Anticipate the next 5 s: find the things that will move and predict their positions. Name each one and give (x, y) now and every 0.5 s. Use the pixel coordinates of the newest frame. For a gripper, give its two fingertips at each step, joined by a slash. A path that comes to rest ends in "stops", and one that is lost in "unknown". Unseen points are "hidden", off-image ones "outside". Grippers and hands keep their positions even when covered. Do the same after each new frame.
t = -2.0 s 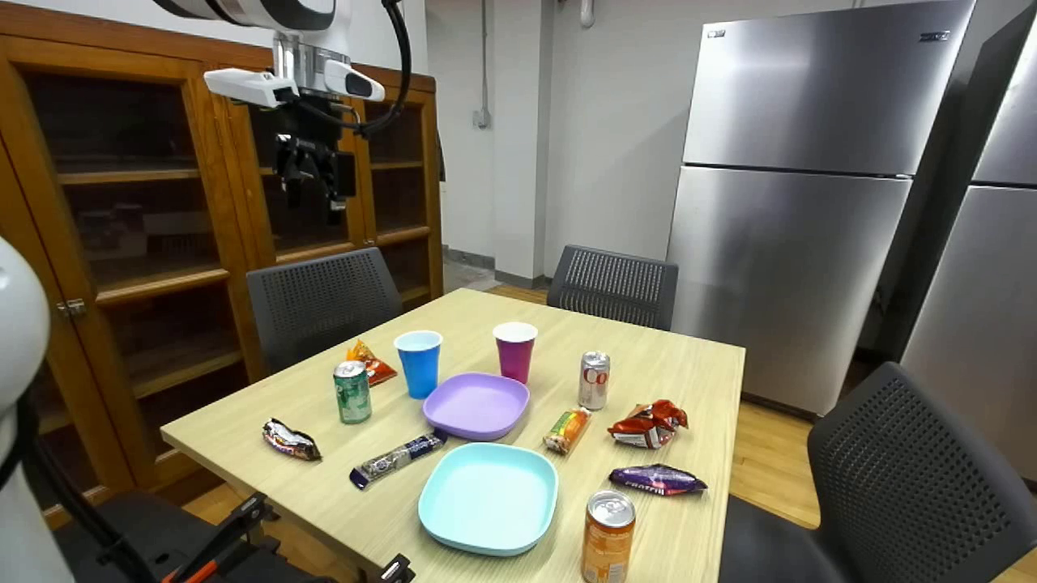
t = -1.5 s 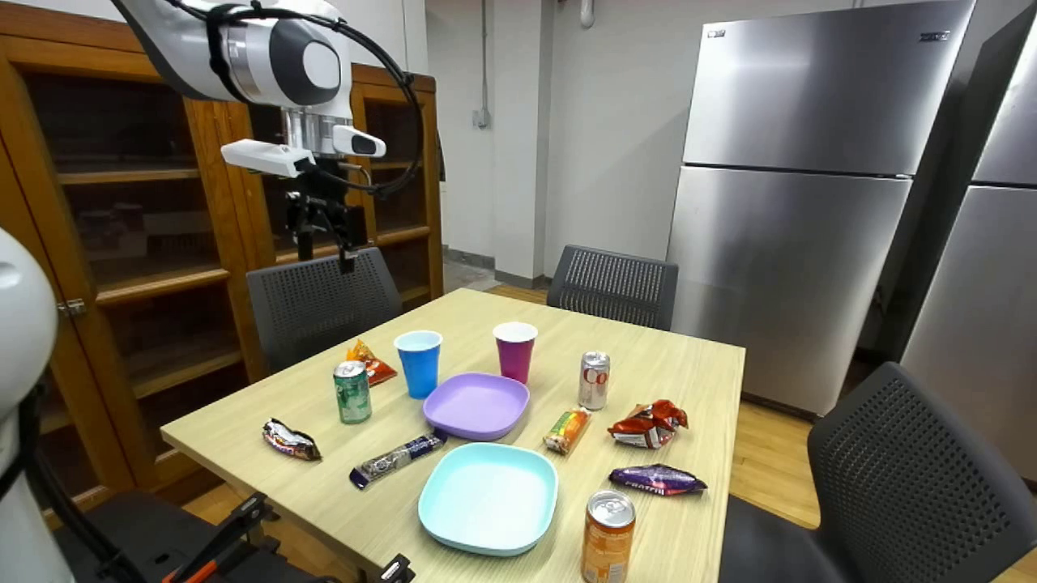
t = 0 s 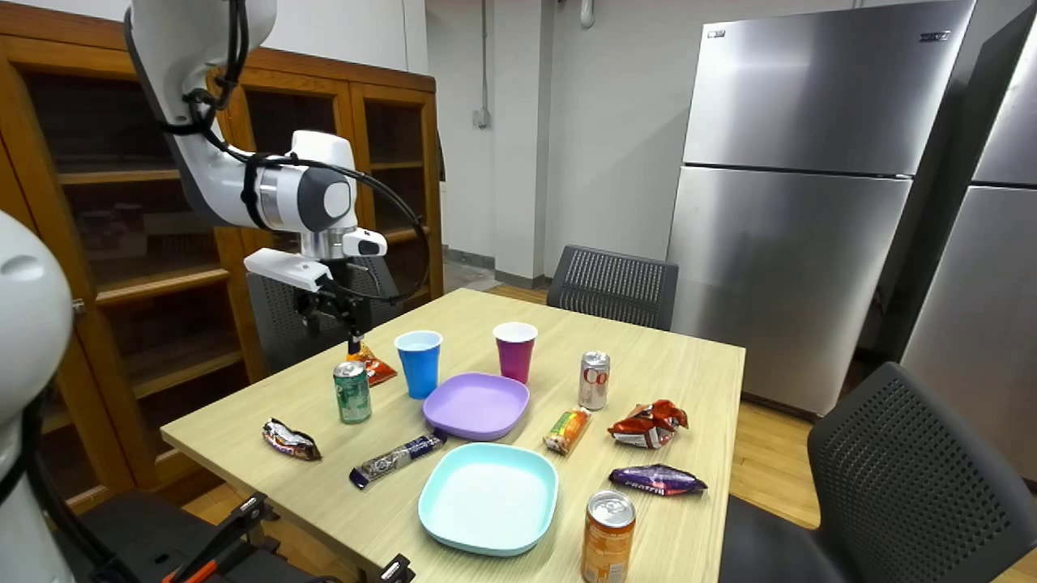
green soda can: (352, 392) (352, 392) (352, 392) (352, 392) (352, 392) (353, 392) (357, 391) (357, 388) (362, 382) (375, 375) (394, 380)
gripper: (355, 350)/(316, 338) (362, 356)/(324, 344) (362, 359)/(323, 348) (364, 370)/(325, 358) (369, 384)/(330, 373) (367, 387)/(331, 377) (365, 387)/(340, 380) (366, 386)/(340, 379) (363, 368)/(336, 362) (376, 361)/(351, 352) (397, 376)/(374, 364)

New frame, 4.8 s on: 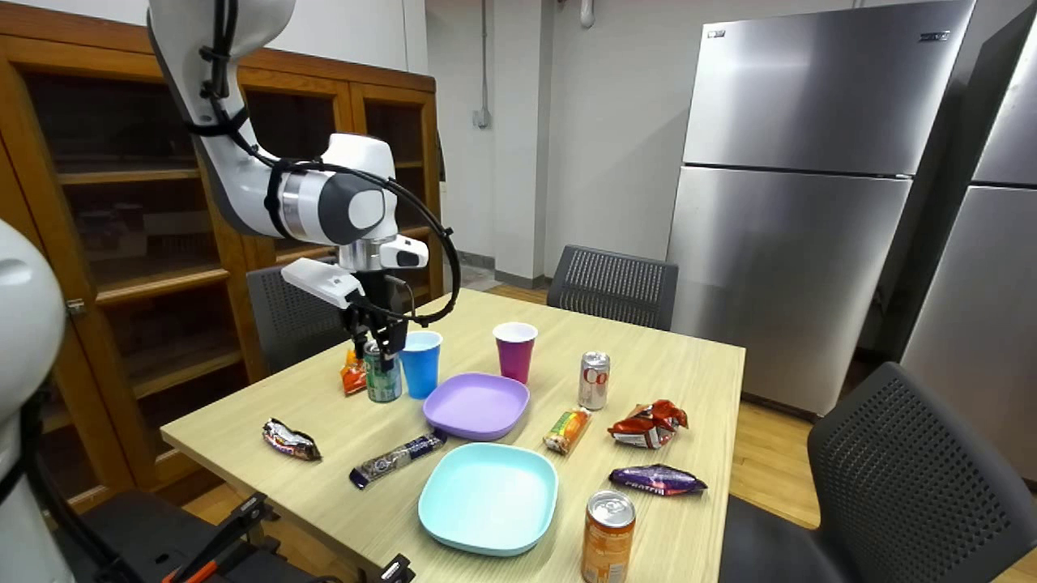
green soda can: (382, 371) (410, 393) (444, 415) (471, 431) (475, 444) (473, 457) (470, 474) (468, 485) stops
gripper: (387, 368)/(363, 357) (411, 390)/(391, 375) (442, 414)/(427, 396) (469, 429)/(457, 408) (473, 446)/(463, 423) (469, 458)/(459, 434) (464, 471)/(454, 447) (462, 483)/(452, 458) (465, 476)/(450, 439) (479, 443)/(458, 411) (482, 426)/(461, 396)

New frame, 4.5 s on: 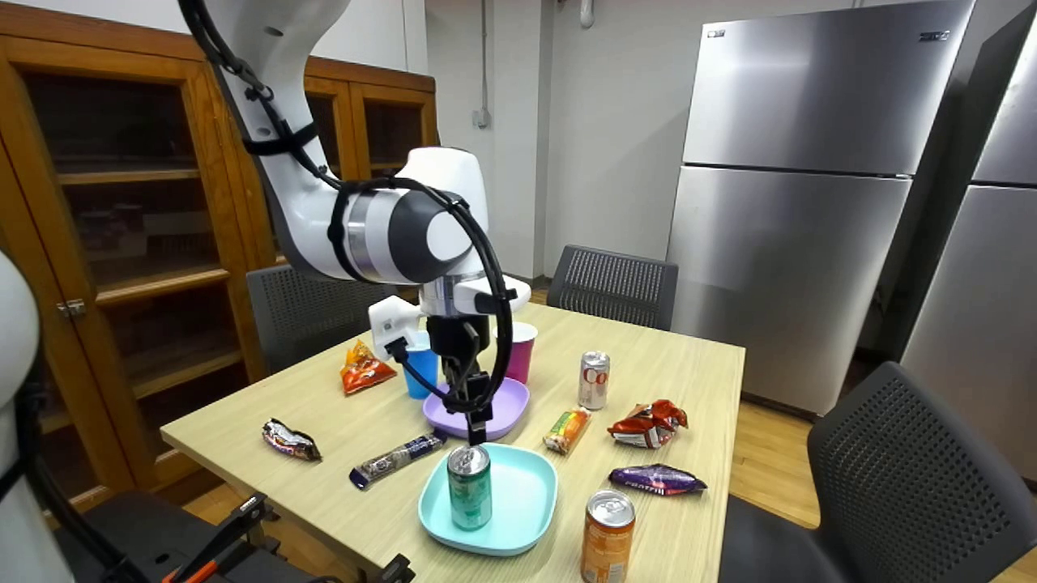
gripper: (479, 442)/(458, 410) (482, 426)/(460, 396) (480, 426)/(459, 396) (483, 428)/(462, 397) (518, 442)/(502, 404) (569, 460)/(558, 414) (610, 487)/(599, 436) (619, 496)/(607, 444) (618, 500)/(606, 447) (614, 523)/(604, 468) (615, 537)/(606, 482)

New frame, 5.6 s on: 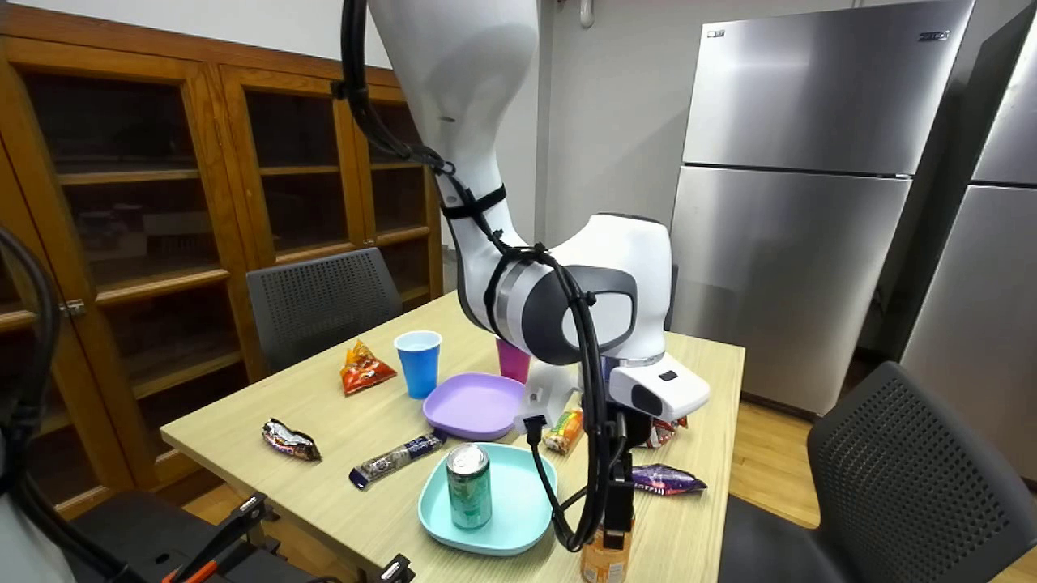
orange soda can: (606, 539) (606, 537) (608, 520) (582, 488) (551, 478) (517, 478) (509, 483) (512, 496) stops
gripper: (616, 548)/(608, 497) (616, 543)/(611, 506) (619, 524)/(612, 488) (598, 489)/(590, 455) (552, 477)/(546, 445) (514, 481)/(509, 450) (515, 483)/(511, 453) (516, 497)/(513, 466) (526, 497)/(519, 453) (563, 475)/(542, 436) (561, 455)/(538, 418)

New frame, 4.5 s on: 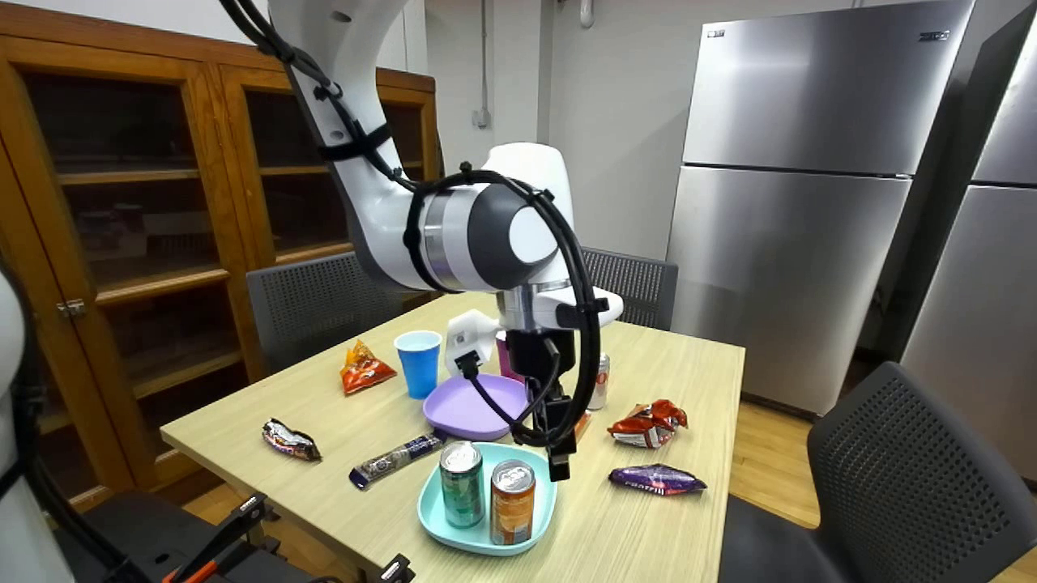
gripper: (562, 478)/(542, 439) (561, 455)/(538, 418) (560, 454)/(537, 417) (560, 437)/(534, 406) (583, 432)/(547, 409) (579, 431)/(539, 412) (580, 430)/(539, 411) (581, 430)/(539, 411) (580, 431)/(539, 412) (583, 433)/(540, 416) (588, 435)/(545, 419)

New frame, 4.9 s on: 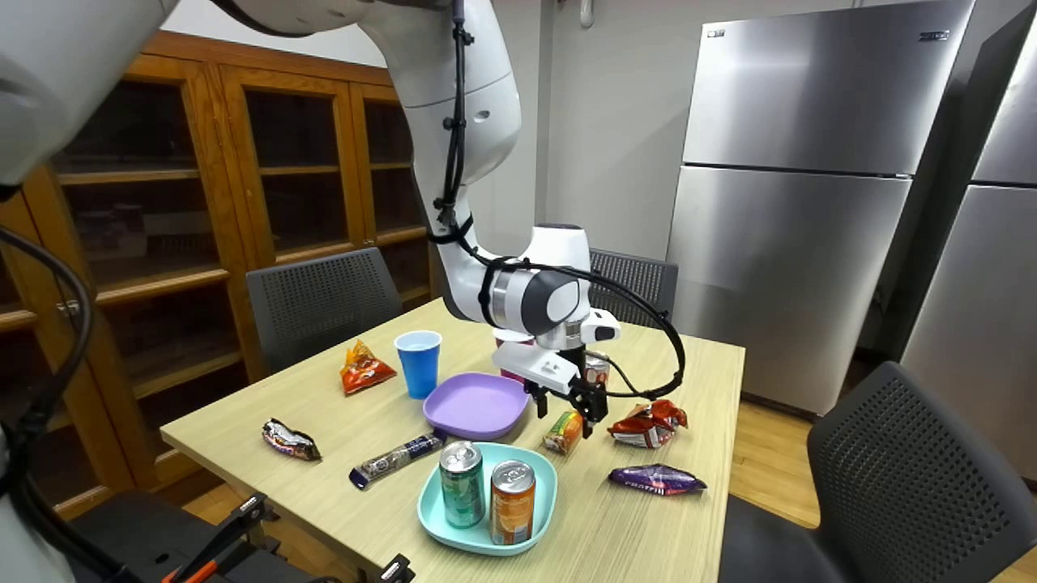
orange and green snack bar: (565, 429) (565, 429) (565, 429) (566, 429) (565, 426) (549, 416) (533, 406) (515, 400) (495, 399) (475, 399) (466, 403)
gripper: (587, 435)/(544, 419) (590, 437)/(548, 421) (593, 440)/(551, 424) (582, 440)/(563, 433) (586, 435)/(567, 428) (578, 427)/(558, 420) (554, 419)/(534, 412) (524, 402)/(504, 396) (493, 392)/(474, 388) (481, 400)/(462, 396) (479, 407)/(460, 403)

